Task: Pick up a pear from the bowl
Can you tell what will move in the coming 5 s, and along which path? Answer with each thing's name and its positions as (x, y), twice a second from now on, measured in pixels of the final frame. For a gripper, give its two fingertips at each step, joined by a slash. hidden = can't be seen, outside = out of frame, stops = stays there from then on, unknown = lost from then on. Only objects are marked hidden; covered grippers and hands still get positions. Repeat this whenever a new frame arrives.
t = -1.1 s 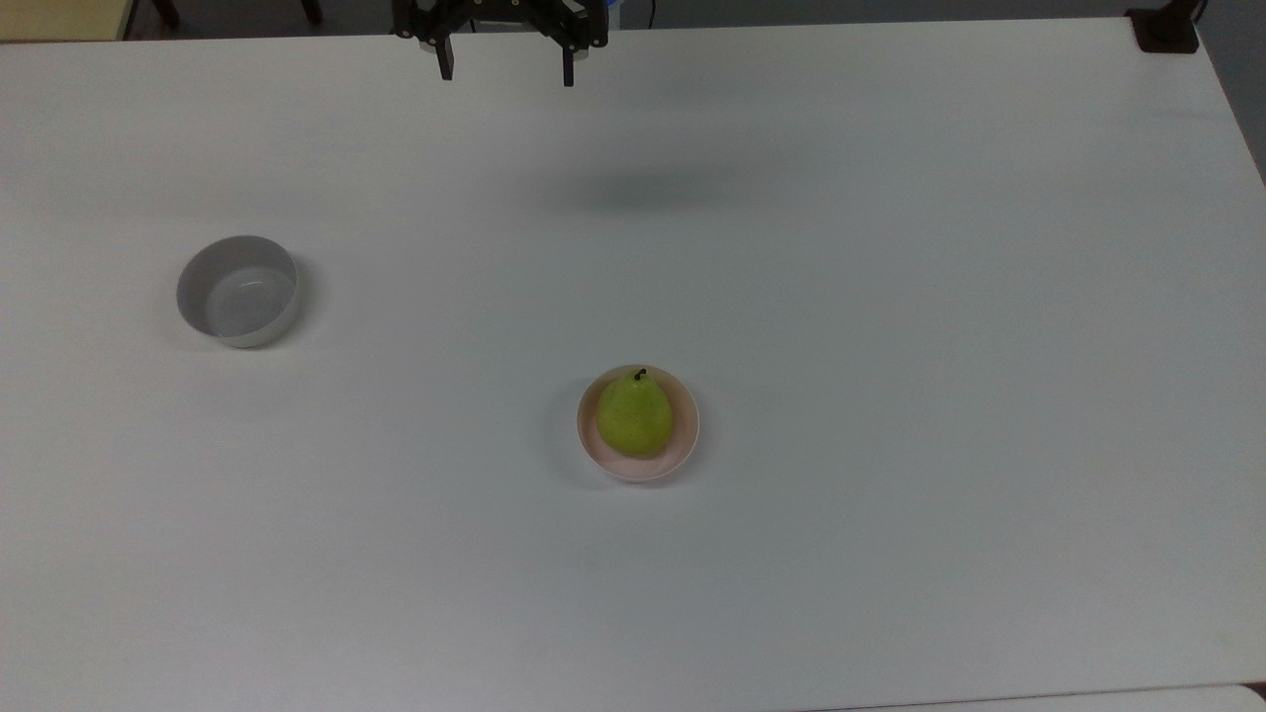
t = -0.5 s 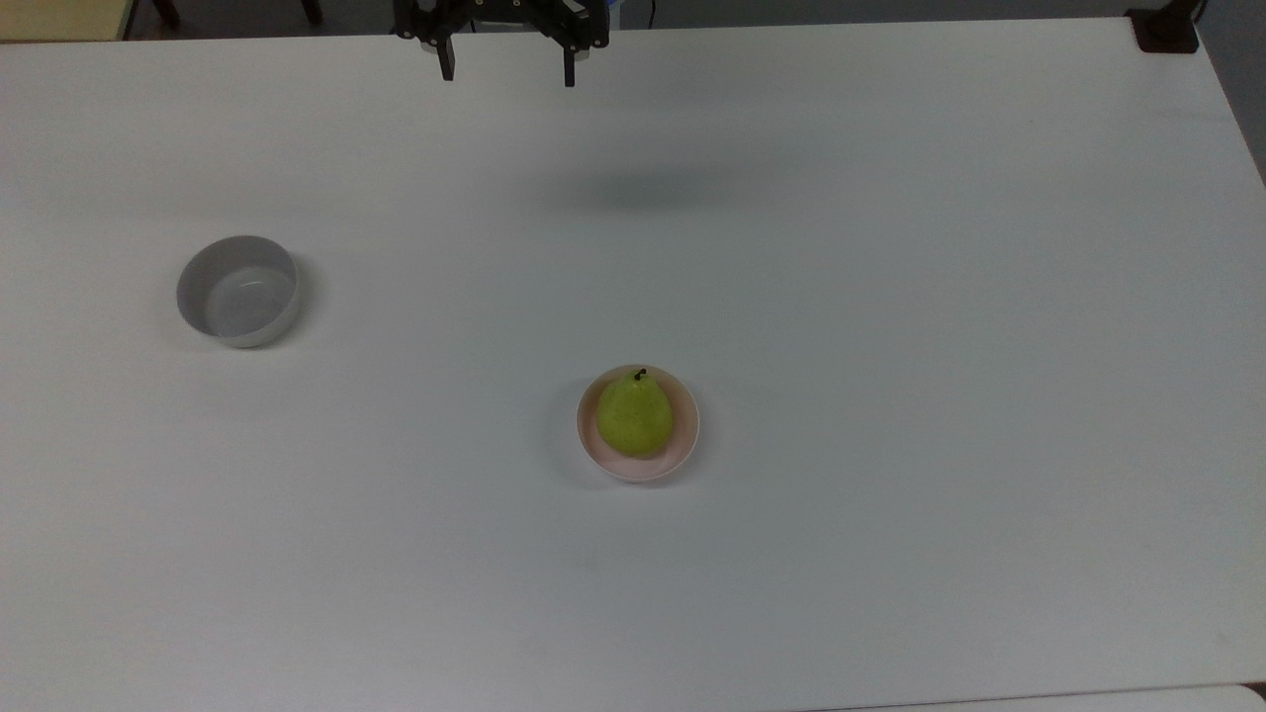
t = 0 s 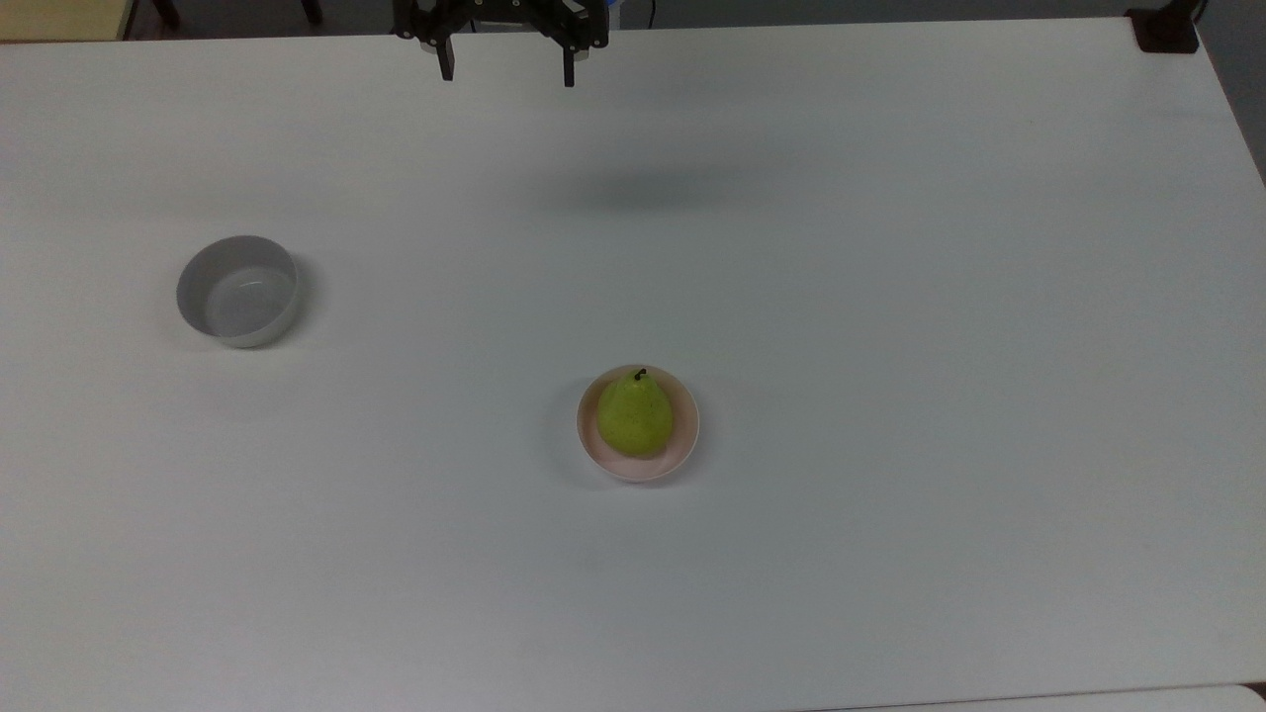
gripper: (455, 73)/(564, 79) (455, 73)/(564, 79) (454, 73)/(562, 79) (461, 109)/(569, 114) (516, 246)/(620, 245) (579, 340)/(674, 333) (603, 402)/(694, 392) (607, 410)/(674, 402) (605, 408)/(665, 401) stops

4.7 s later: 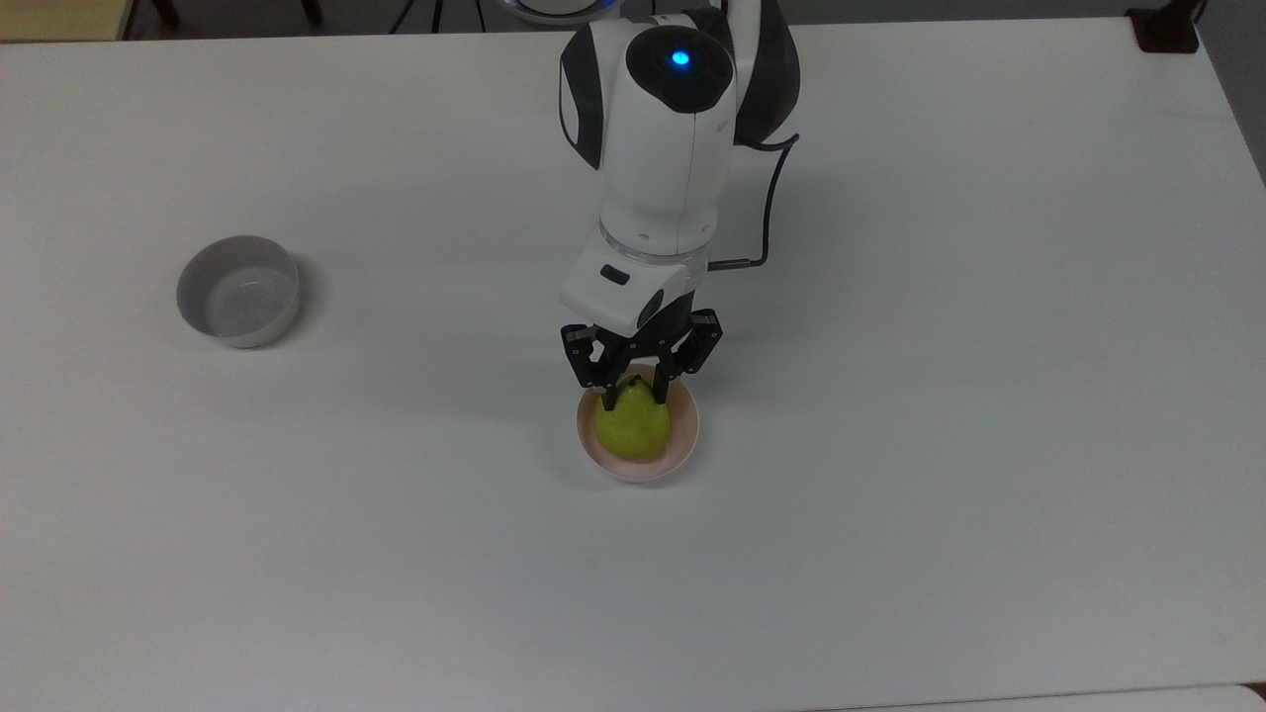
green pear: (631, 419) (631, 418) (628, 409) (617, 383) (542, 334) (468, 279) (434, 266) (425, 261) stops
gripper: (611, 406)/(658, 401) (612, 406)/(657, 401) (610, 397)/(655, 392) (601, 369)/(649, 364) (520, 313)/(571, 313) (427, 258)/(474, 254) (414, 255)/(458, 252) (394, 259)/(449, 255) (370, 248)/(460, 242) (447, 242)/(545, 242) (540, 185)/(642, 191)

